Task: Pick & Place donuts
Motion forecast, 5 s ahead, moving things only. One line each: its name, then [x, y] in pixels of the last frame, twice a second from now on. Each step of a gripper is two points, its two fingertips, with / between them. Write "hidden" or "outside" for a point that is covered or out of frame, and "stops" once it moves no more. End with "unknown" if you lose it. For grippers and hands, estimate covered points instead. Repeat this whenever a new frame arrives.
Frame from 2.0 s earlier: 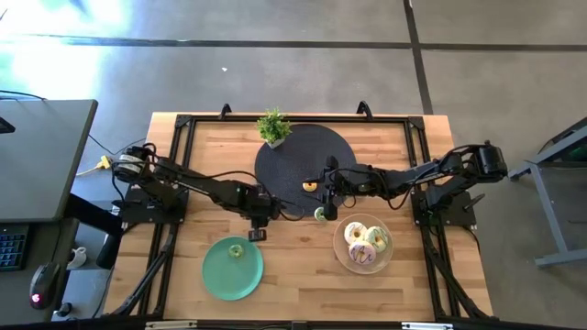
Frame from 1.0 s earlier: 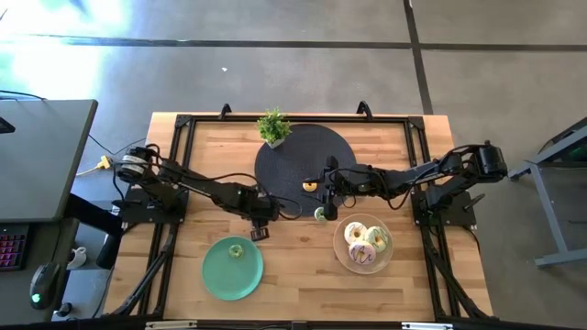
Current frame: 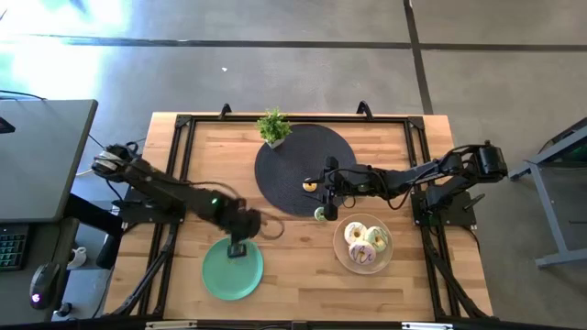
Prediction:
robot's left gripper: [248, 234]/[248, 235] [244, 268]/[244, 269] [243, 274]/[243, 274] [250, 269]/[250, 272] [249, 266]/[250, 270] [249, 258]/[251, 269] [250, 258]/[252, 269] [250, 258]/[252, 268] [251, 258]/[252, 268] [247, 255]/[248, 265] [246, 256]/[247, 266]
robot's right gripper: [303, 195]/[304, 184] [303, 195]/[304, 184] [303, 195]/[304, 184] [303, 195]/[304, 184] [303, 195]/[304, 184] [303, 195]/[304, 184] [297, 213]/[295, 202] [271, 243]/[268, 233] [255, 264]/[252, 253] [256, 268]/[254, 258] [261, 261]/[258, 250]

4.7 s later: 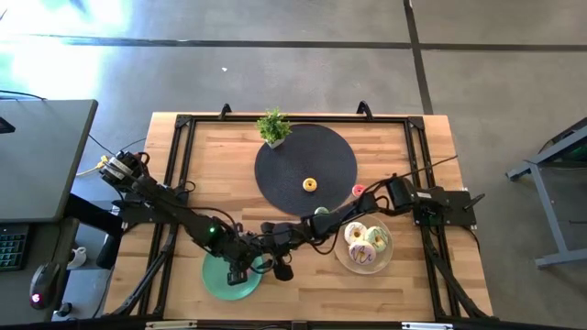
small green donut: [321, 214] hidden hidden [320, 214] [310, 214] [272, 218] [259, 240] [251, 254] stops
robot's left gripper: [247, 255]/[248, 266] [247, 252]/[248, 263] [231, 204]/[234, 215] [227, 194]/[231, 205] [227, 193]/[231, 204] [227, 191]/[232, 201] [227, 192]/[232, 203] [227, 194]/[231, 205] [233, 209]/[236, 220] [247, 241]/[249, 252] [247, 250]/[249, 261]
robot's right gripper: [258, 269]/[255, 259] [276, 236]/[274, 225] [307, 212]/[307, 201] [324, 214]/[325, 205] [315, 212]/[315, 209] [271, 218]/[271, 217] [249, 247]/[249, 247] [251, 255]/[249, 248] stops

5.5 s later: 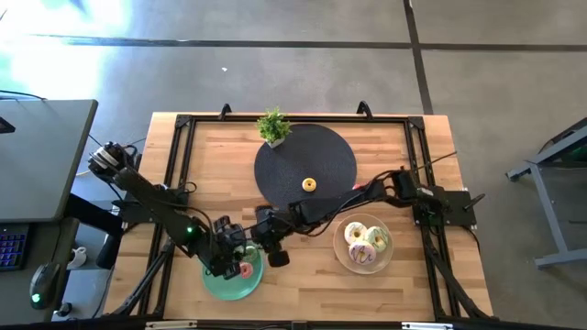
small orange donut: [309, 184] hidden [309, 184] [309, 184] [309, 184] [309, 184] [307, 184] [284, 212] [256, 248] [232, 277] [228, 280]
robot's left gripper: [244, 245]/[247, 255] [243, 215]/[247, 225] [249, 186]/[254, 195] [249, 178]/[256, 185] [260, 180]/[266, 188] [268, 181]/[273, 189] [259, 179]/[264, 187] [251, 175]/[256, 183] [240, 161]/[246, 169] [241, 168]/[247, 176] [241, 170]/[246, 178]
robot's right gripper: [256, 249]/[254, 240] [305, 188]/[305, 180] [338, 183]/[340, 176] [356, 188]/[360, 182] [341, 184]/[344, 177] [306, 192]/[307, 185] [308, 189]/[310, 184] [276, 210]/[276, 209] [240, 263]/[240, 262] [243, 268]/[241, 260] [279, 223]/[277, 212]

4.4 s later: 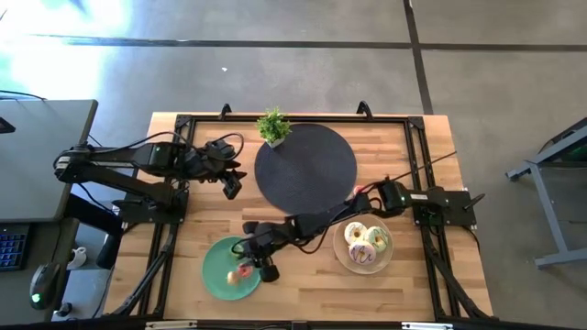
small pink donut: [359, 191] [359, 191] [359, 191] hidden hidden hidden hidden hidden [311, 192] [278, 217] [244, 256]
round dark placemat: [305, 170] [305, 170] [305, 170] [305, 170] [305, 170] [305, 170] [305, 170] [295, 171] [283, 172] stops
robot's right gripper: [241, 267]/[239, 261] [262, 239]/[259, 228] [327, 187]/[328, 178] [354, 187]/[358, 180] [356, 196]/[360, 189] [356, 196]/[360, 190] [356, 195]/[360, 190] [354, 196]/[358, 191] [313, 195]/[313, 194] [283, 219]/[283, 218] [248, 261]/[247, 259]

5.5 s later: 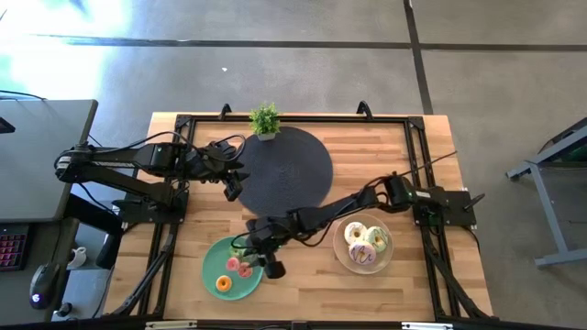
robot's left gripper: [243, 166]/[249, 174] [232, 165]/[237, 173] [208, 156]/[211, 165] [218, 160]/[220, 170] [230, 173]/[232, 182] stops
robot's right gripper: [248, 267]/[245, 258] [288, 209]/[287, 199] [342, 193]/[342, 183] [370, 189]/[370, 180] [371, 192]/[371, 184] stops

